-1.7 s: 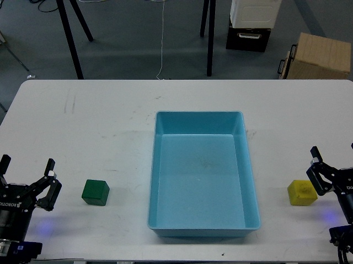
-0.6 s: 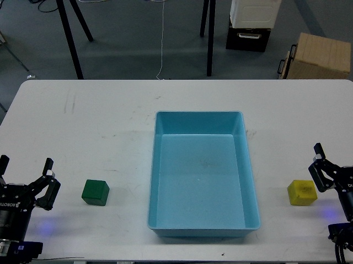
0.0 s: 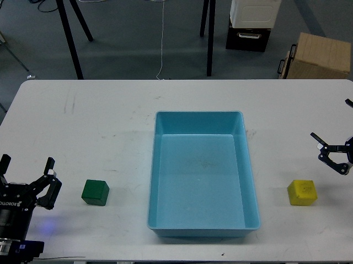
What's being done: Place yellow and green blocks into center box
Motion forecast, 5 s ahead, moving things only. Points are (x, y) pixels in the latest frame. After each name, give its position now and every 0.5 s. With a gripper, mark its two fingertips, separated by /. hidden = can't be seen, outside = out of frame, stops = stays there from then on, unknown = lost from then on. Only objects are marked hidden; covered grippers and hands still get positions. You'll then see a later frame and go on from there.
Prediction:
yellow block: (302, 193) (302, 193) (302, 193) (302, 193) (299, 193) (293, 181) (263, 147) (214, 142) (205, 179) (204, 185) (203, 185)
robot's left gripper: (12, 155)/(53, 159) (14, 150)/(55, 155) (15, 146)/(56, 150) (17, 148)/(57, 152) (17, 149)/(57, 154) (18, 152)/(57, 156) stops
robot's right gripper: (343, 101)/(313, 132) (296, 107)/(303, 140) (296, 141)/(328, 149) (289, 176)/(321, 180) (280, 194)/(298, 195) (289, 196)/(289, 196) (268, 107)/(268, 107) (197, 150)/(197, 150) (201, 185)/(201, 185) (201, 186)/(202, 186) (188, 190)/(216, 178)

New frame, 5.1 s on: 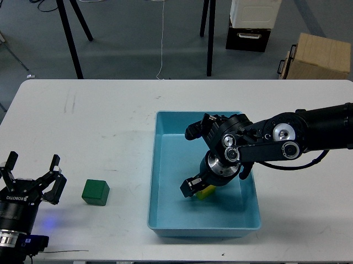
robot's left gripper: (19, 153)/(58, 157) (19, 153)/(58, 157) (20, 152)/(59, 156) (31, 150)/(69, 155) (31, 149)/(69, 154) (30, 148)/(68, 153) (29, 144)/(67, 149) (25, 119)/(64, 125) outside/(28, 84) (55, 40)/(80, 84) (130, 106)/(110, 132)
robot's right gripper: (188, 191)/(216, 178) (187, 189)/(215, 177) (175, 94)/(206, 102) outside/(261, 23) outside/(325, 43) (346, 121)/(313, 132) (348, 139)/(315, 148) outside/(326, 148) outside/(324, 146) outside/(322, 142) outside/(322, 143)

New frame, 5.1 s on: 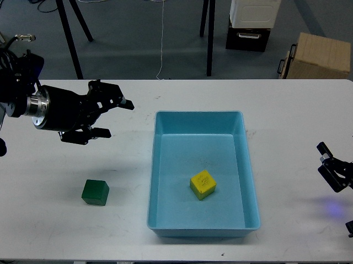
green block: (95, 193) (95, 193) (95, 193) (95, 193) (95, 189) (94, 169) (152, 132) (177, 132) (184, 141) (183, 147) (180, 153)
robot's left gripper: (126, 120)/(100, 139) (99, 180)/(65, 177) (100, 188)/(67, 186) (108, 190)/(76, 187) (98, 193)/(93, 192) (93, 180)/(93, 180) (143, 109)/(143, 109) (176, 128)/(176, 128) (183, 138)/(182, 138) (181, 151)/(180, 150) (180, 152)/(178, 151)

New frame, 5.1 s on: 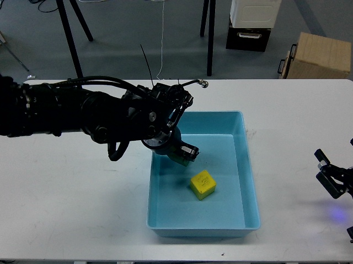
green block: (180, 154) (181, 156) (181, 159) (185, 157) (188, 157) (195, 160) (200, 165) stops
robot's left gripper: (181, 153)/(177, 151) (184, 158)/(176, 155) (190, 161)/(168, 152) (198, 158)/(170, 148) (196, 158)/(191, 156) (205, 161)/(181, 153) (209, 160)/(181, 151) (306, 91)/(268, 100) outside outside outside/(44, 24)
robot's right gripper: outside/(320, 150) (352, 139)/(319, 150) (351, 140)/(318, 151) (351, 140)/(318, 151) (351, 140)/(318, 151) (351, 140)/(318, 151) (351, 141)/(317, 152) (351, 141)/(318, 152) (345, 139)/(312, 150) (351, 136)/(318, 146) outside/(324, 148)

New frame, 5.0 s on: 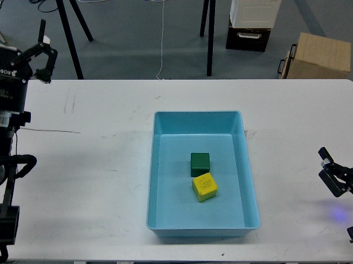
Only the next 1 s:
robot's left gripper: outside/(45, 28) (11, 118)/(56, 122) (24, 166)/(65, 167)
robot's right gripper: outside/(324, 148) outside/(321, 168) (346, 174)/(312, 181)

